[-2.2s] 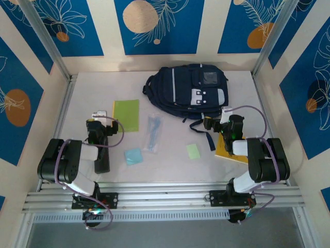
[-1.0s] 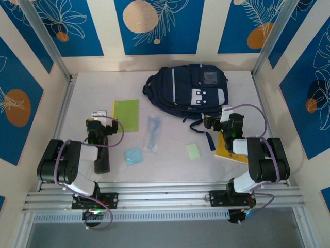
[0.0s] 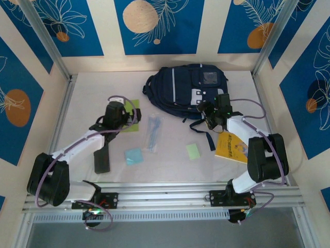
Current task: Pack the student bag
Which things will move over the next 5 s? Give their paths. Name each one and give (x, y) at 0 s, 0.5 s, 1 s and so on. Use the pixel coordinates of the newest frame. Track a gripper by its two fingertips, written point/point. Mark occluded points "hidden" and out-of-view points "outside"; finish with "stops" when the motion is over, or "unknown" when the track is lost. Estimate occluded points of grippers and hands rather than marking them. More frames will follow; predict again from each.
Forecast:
robot's left gripper: (119, 114)/(137, 111) (142, 124)/(159, 126) (163, 125)/(178, 131) (175, 118)/(187, 124) (179, 114)/(186, 117) (185, 114)/(185, 114) (164, 119)/(164, 119) (172, 117)/(172, 117) (181, 115)/(181, 115) (181, 122)/(182, 122) (170, 119)/(171, 120)
robot's right gripper: (199, 109)/(206, 121) (201, 114)/(204, 126) (201, 112)/(201, 112) (200, 104)/(200, 105) (197, 107)/(197, 107) (198, 111)/(198, 111) (205, 110)/(205, 110) (207, 96)/(210, 106) (196, 110)/(201, 122) (184, 113)/(186, 119) (189, 116)/(189, 116)

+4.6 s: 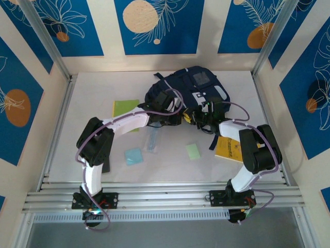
robot's left gripper: (181, 122)/(181, 122) (167, 118)/(167, 118) (172, 126)/(172, 126) (187, 124)/(187, 124) (188, 127)/(188, 127) (173, 126)/(173, 126) (167, 120)/(167, 120) (183, 117)/(183, 117) (187, 119)/(187, 119) (186, 119)/(186, 119) (175, 121)/(175, 121)
robot's right gripper: (184, 113)/(185, 116) (190, 117)/(190, 117) (199, 116)/(200, 116) (207, 107)/(211, 116) (194, 116)/(197, 128) (193, 120)/(193, 120) (201, 112)/(201, 113) (206, 114)/(211, 125) (197, 119)/(201, 129) (197, 119)/(199, 125) (198, 122)/(199, 122)

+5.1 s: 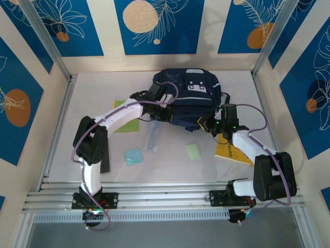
green notebook: (126, 116) (126, 116) (126, 116) (126, 116) (126, 116) (126, 116) (126, 116) (128, 115) (131, 113) stops
robot's left gripper: (169, 119)/(169, 119) (156, 109)/(156, 109) (156, 101)/(156, 101) (139, 102)/(148, 101) (122, 108)/(138, 106) (107, 115)/(122, 110) (110, 121)/(122, 116) (114, 121)/(123, 116) (120, 120)/(128, 115) (123, 117)/(130, 112) (126, 114)/(133, 109)
robot's right gripper: (199, 122)/(200, 123) (201, 123)/(201, 123) (202, 121)/(202, 121) (198, 121)/(204, 125) (178, 120)/(184, 123) (148, 114)/(154, 116) (137, 117)/(141, 119) (139, 121)/(141, 121) (144, 117)/(145, 117) stops

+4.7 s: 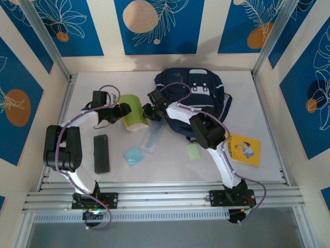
green notebook: (133, 113) (132, 112) (131, 112) (132, 115) (136, 105) (140, 96) (144, 89) (145, 92) (149, 95) (173, 88) (211, 83)
robot's left gripper: (123, 117)/(131, 111) (128, 113)/(134, 109) (123, 120)/(132, 116) (124, 124)/(129, 122) (128, 113)/(129, 113) (135, 92)/(135, 91) (144, 95)/(144, 95) (145, 101)/(146, 101) (149, 103)/(149, 102) (152, 112)/(158, 106) (176, 103)/(185, 106)
robot's right gripper: (144, 117)/(145, 117) (144, 117)/(145, 117) (143, 117)/(145, 118) (143, 117)/(145, 118) (145, 120)/(149, 122) (150, 113)/(159, 121) (151, 108)/(156, 118) (155, 105)/(158, 114) (154, 107)/(155, 113) (176, 102)/(176, 102) (218, 100)/(218, 100)

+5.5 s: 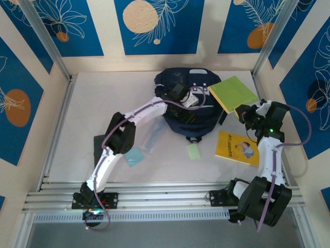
navy backpack: (190, 102) (189, 98) (188, 100) (185, 100) (184, 98) (182, 99) (177, 99) (172, 99) (168, 99) (166, 99) (166, 99)
green notebook: (233, 95) (232, 96) (245, 95) (246, 99) (215, 105) (191, 98) (183, 98) (174, 97) hidden hidden hidden
robot's left gripper: (184, 112)/(191, 119) (185, 110)/(188, 114) (188, 110)/(188, 110) (183, 91)/(183, 91) (185, 86)/(185, 86) (184, 88)/(185, 88) (179, 89)/(179, 89) (167, 90)/(167, 90) (153, 99)/(162, 99) (157, 105)/(166, 104) (157, 107)/(166, 106)
robot's right gripper: (235, 108)/(235, 108) (234, 109)/(234, 109) (245, 108)/(245, 108) (247, 111)/(247, 111) (217, 117)/(217, 117) (193, 108)/(193, 108) (182, 103)/(183, 107) (199, 114)/(206, 123) (217, 136)/(226, 153) (227, 144)/(231, 162) (231, 146)/(233, 164)

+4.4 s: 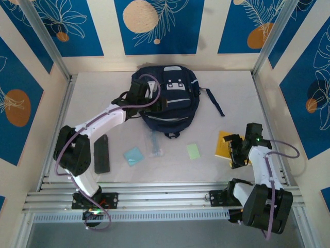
yellow book: (238, 148) (237, 147) (236, 145) (230, 137) (217, 133) (205, 136) (206, 137) (204, 135) (202, 134) (206, 133) (215, 135)
light green sticky note pad: (193, 151) (193, 151) (193, 151) (193, 151) (192, 154) (190, 157) stops
robot's left gripper: (156, 104)/(166, 103) (157, 107)/(166, 106) (157, 108)/(166, 107) (158, 108)/(167, 107) (165, 111)/(173, 111) (194, 115)/(202, 116) (192, 131)/(200, 133) (191, 135)/(198, 136) (191, 135)/(198, 136) (192, 135)/(199, 136) (179, 109)/(187, 107)
robot's right gripper: (225, 143)/(230, 162) (231, 145)/(233, 164) (230, 150)/(232, 163) (227, 144)/(228, 147) (225, 138)/(225, 138) (213, 145)/(214, 145) (214, 145)/(214, 146) (210, 138)/(213, 141) (209, 138)/(211, 140) (209, 136)/(209, 136) (213, 113)/(213, 113)

